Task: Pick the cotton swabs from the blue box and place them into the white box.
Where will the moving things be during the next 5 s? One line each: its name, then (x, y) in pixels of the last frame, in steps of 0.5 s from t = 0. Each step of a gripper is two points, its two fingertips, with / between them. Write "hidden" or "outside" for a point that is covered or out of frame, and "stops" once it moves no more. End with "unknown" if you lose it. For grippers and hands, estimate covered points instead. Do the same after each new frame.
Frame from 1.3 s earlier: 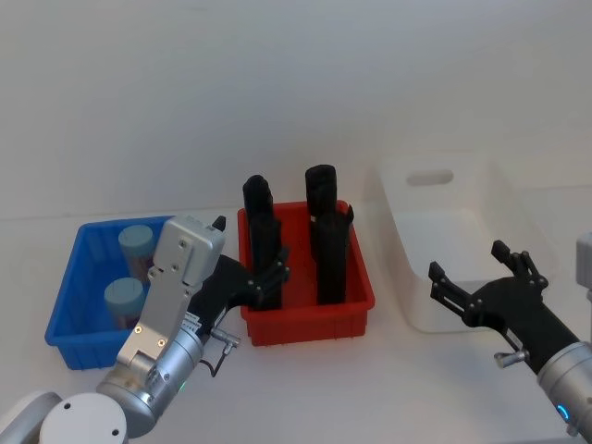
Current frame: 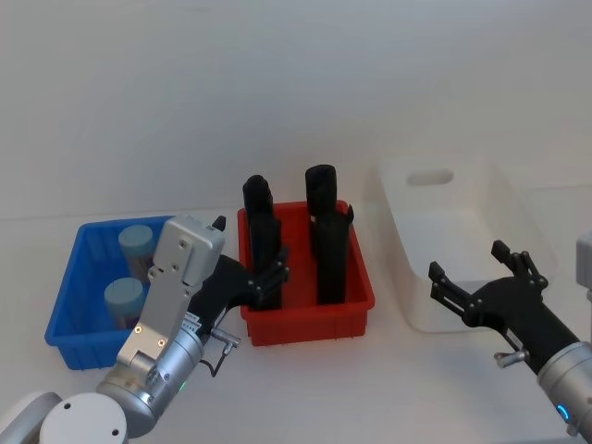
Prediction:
cotton swab jar with light blue lid: (128, 304) hidden hidden hidden (128, 304) (128, 304) (128, 304) (128, 302) (129, 299) (130, 296) (139, 273)
robot's left gripper: (221, 225)/(281, 253) (219, 224)/(279, 252) (192, 224)/(251, 247) (146, 235)/(204, 252) (109, 254)/(165, 269) (98, 277)/(152, 292) (99, 288)/(151, 301) (103, 285)/(154, 298) (108, 286)/(152, 297) (112, 282)/(146, 291) (116, 250)/(150, 262)

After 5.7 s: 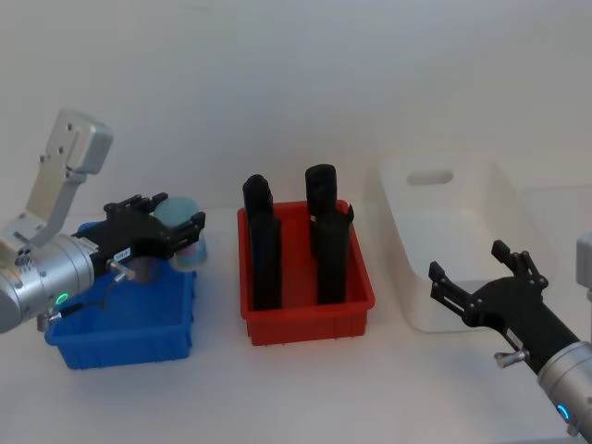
cotton swab jar with light blue lid: (180, 234) (223, 226) (242, 224) (247, 223) (249, 223) (250, 223) (250, 223) (249, 223) (243, 221) (243, 217) (277, 209)
robot's left gripper: (165, 203)/(198, 220) (211, 192)/(241, 212) (229, 189)/(258, 210) (234, 188)/(263, 209) (236, 187)/(264, 209) (236, 187)/(265, 209) (237, 187)/(265, 209) (236, 187)/(265, 209) (235, 186)/(265, 209) (229, 183)/(271, 215) (229, 183)/(271, 215)
robot's right gripper: (433, 268)/(493, 247) (433, 268)/(493, 247) (430, 269)/(489, 247) (391, 277)/(446, 247) (323, 286)/(371, 245) (270, 280)/(313, 234) (246, 268)/(288, 223) (230, 256)/(265, 218) (221, 247)/(246, 219) (220, 244)/(246, 216) (252, 234)/(279, 208)

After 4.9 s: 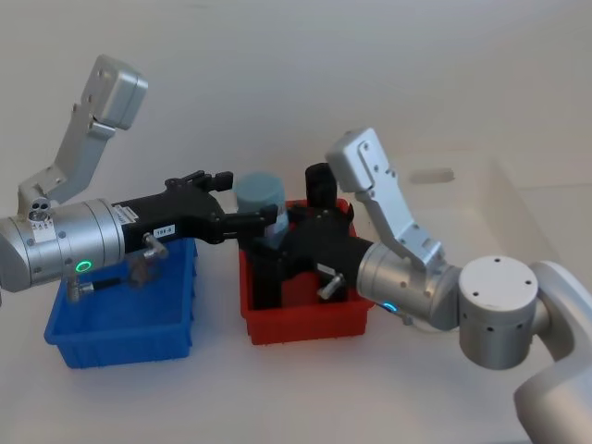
cotton swab jar with light blue lid: (263, 213) (336, 196) (410, 182) (455, 193) (459, 210) (448, 266) (458, 288) stops
robot's left gripper: (229, 183)/(271, 215) (229, 183)/(271, 215) (229, 183)/(271, 215) (229, 182)/(271, 215) (229, 182)/(271, 215) (229, 182)/(271, 215) (229, 183)/(271, 215) (229, 182)/(271, 215) (229, 183)/(271, 215) (229, 194)/(275, 227) (227, 205)/(278, 238)
robot's right gripper: (242, 237)/(269, 211) (309, 216)/(339, 194) (383, 199)/(416, 184) (432, 206)/(466, 196) (435, 225)/(467, 216) (427, 234)/(464, 222) (420, 232)/(469, 216) (426, 209)/(478, 192) (431, 199)/(485, 183) (434, 218)/(489, 200) (434, 241)/(492, 222)

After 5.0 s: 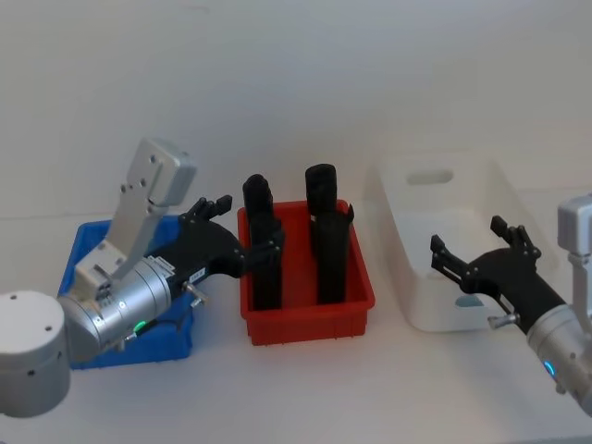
black folded umbrella: (332, 257) (332, 257) (332, 257) (332, 257) (332, 257) (332, 257) (332, 257) (332, 257) (332, 257) (333, 248) (334, 233)
robot's left gripper: (227, 205)/(278, 238) (225, 215)/(281, 246) (222, 224)/(282, 252) stops
robot's right gripper: (434, 241)/(492, 222) (433, 264)/(493, 243) (433, 268)/(493, 247) (433, 268)/(493, 247) (433, 268)/(493, 247) (417, 269)/(474, 245) (378, 259)/(429, 232) (343, 246)/(388, 217) (318, 245)/(360, 216) (304, 244)/(341, 217) (303, 233)/(324, 218)

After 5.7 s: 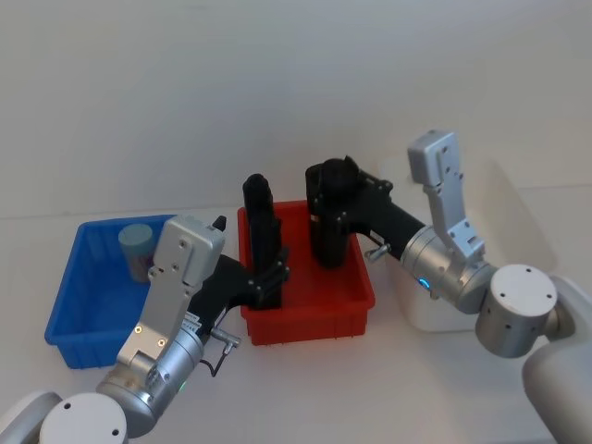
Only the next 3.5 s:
cotton swab jar with light blue lid: hidden hidden hidden (456, 288) (459, 281) (466, 271) (472, 265) (472, 265)
black folded umbrella: (335, 213) (377, 204) (419, 194) (461, 185) (469, 228) (478, 277) (483, 296) (483, 296)
robot's right gripper: (312, 183)/(334, 168) (349, 147)/(374, 133) (410, 139)/(437, 127) (441, 152)/(468, 142) (431, 171)/(476, 154) (423, 176)/(478, 154) stops

